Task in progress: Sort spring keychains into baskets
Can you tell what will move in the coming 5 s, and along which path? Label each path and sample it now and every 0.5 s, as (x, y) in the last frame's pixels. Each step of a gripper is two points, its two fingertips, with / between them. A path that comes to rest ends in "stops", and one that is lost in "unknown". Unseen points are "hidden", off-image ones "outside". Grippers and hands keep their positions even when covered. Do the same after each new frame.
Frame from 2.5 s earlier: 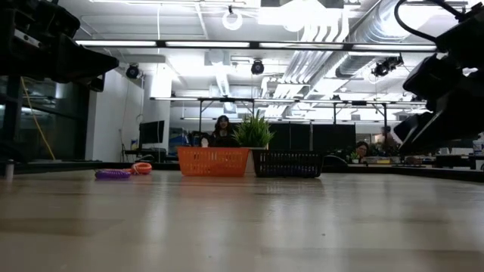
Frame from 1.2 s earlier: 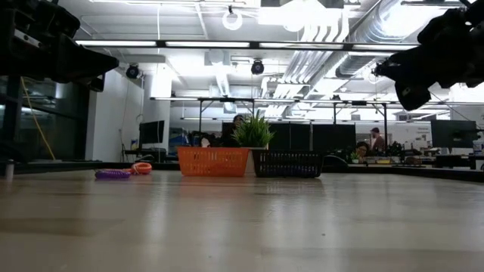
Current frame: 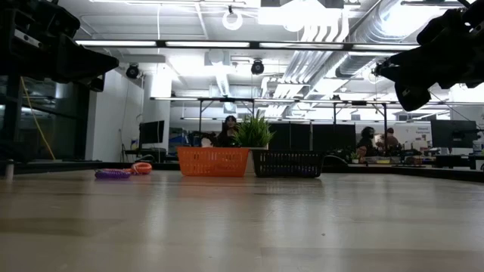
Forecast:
robot's left gripper: (114, 65)/(114, 65) (115, 64)/(114, 64) (118, 66)/(118, 66) (126, 80)/(126, 80) (135, 98)/(140, 96) (127, 135)/(136, 134) (131, 149)/(141, 150) (129, 160)/(139, 162) (131, 162)/(141, 163) (133, 162)/(140, 163) (135, 163)/(137, 163)

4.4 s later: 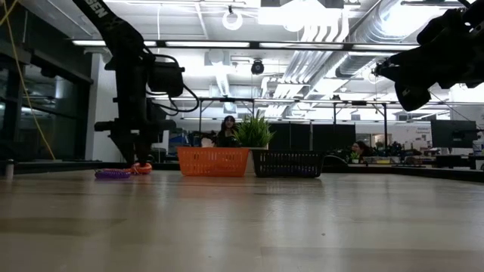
robot's left gripper: (132, 162)/(141, 163) (135, 162)/(137, 163) (135, 161)/(137, 161) (139, 141)/(141, 141) (137, 140)/(138, 140) (137, 155)/(148, 155) (138, 162)/(152, 162) (139, 162)/(150, 162) (142, 162)/(146, 162) (142, 174)/(146, 175) (140, 178)/(142, 179)

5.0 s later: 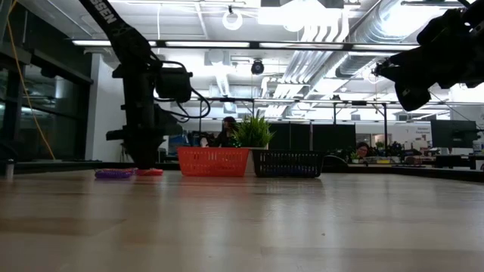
orange spring keychain: (149, 172) (136, 172) (155, 131) (187, 129) (199, 136) hidden hidden hidden hidden hidden hidden
orange spring keychain: (116, 172) (104, 172) (99, 172) stops
robot's left gripper: (140, 178)/(142, 179) (130, 168)/(131, 168) (153, 128)/(153, 128) (185, 125)/(185, 125) (197, 135)/(197, 135) (197, 133)/(197, 134) (170, 127)/(173, 127) (143, 135)/(144, 136) (134, 147)/(135, 149) (136, 161)/(136, 162) (140, 167)/(141, 168)

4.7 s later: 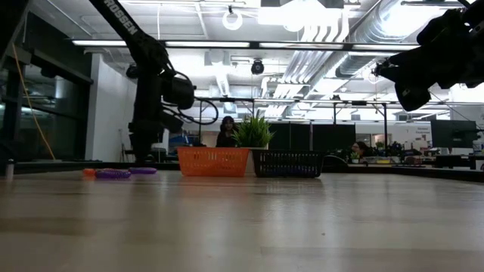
purple spring keychain: (142, 171) (142, 171) (142, 171) (140, 170) (149, 136) (204, 103) (256, 116) hidden hidden hidden hidden
robot's left gripper: (139, 161)/(140, 163) (138, 169)/(139, 171) (138, 170)/(139, 171) (137, 167)/(137, 167) (147, 133)/(147, 133) (199, 105)/(200, 105) (250, 115)/(251, 115) (260, 137)/(265, 136) (247, 134)/(254, 132) (204, 114)/(209, 112) (136, 136)/(137, 136)

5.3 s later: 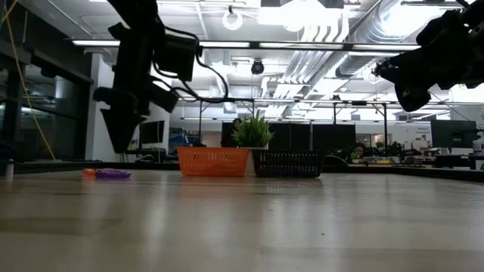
purple spring keychain: (113, 174) (113, 174) (113, 174) (113, 174) (113, 174) (113, 174) (113, 174) (119, 169) (154, 144) (188, 120) (229, 110)
robot's left gripper: (122, 150)/(116, 151) (129, 161)/(120, 163) (133, 162)/(120, 163) (132, 163)/(117, 164) (127, 177)/(112, 179) (130, 179)/(115, 181) (129, 182)/(116, 183) (124, 183)/(121, 183) (134, 167)/(132, 167) (162, 130)/(161, 130) (235, 99)/(235, 98)

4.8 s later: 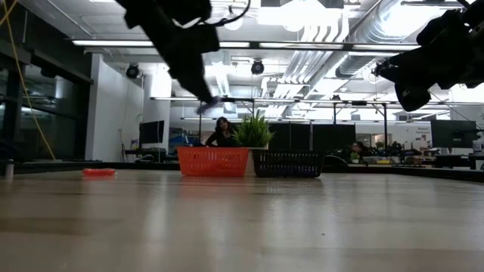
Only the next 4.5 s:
purple spring keychain: (208, 105) (262, 118) hidden hidden hidden hidden hidden hidden hidden hidden
robot's left gripper: (212, 101)/(211, 101) (267, 108)/(268, 107) (278, 128)/(280, 128) (269, 132)/(277, 131) (242, 128)/(248, 127) (133, 148)/(138, 148) (91, 159)/(96, 162) (98, 170)/(102, 174) (85, 182)/(88, 186) (81, 185)/(82, 186)

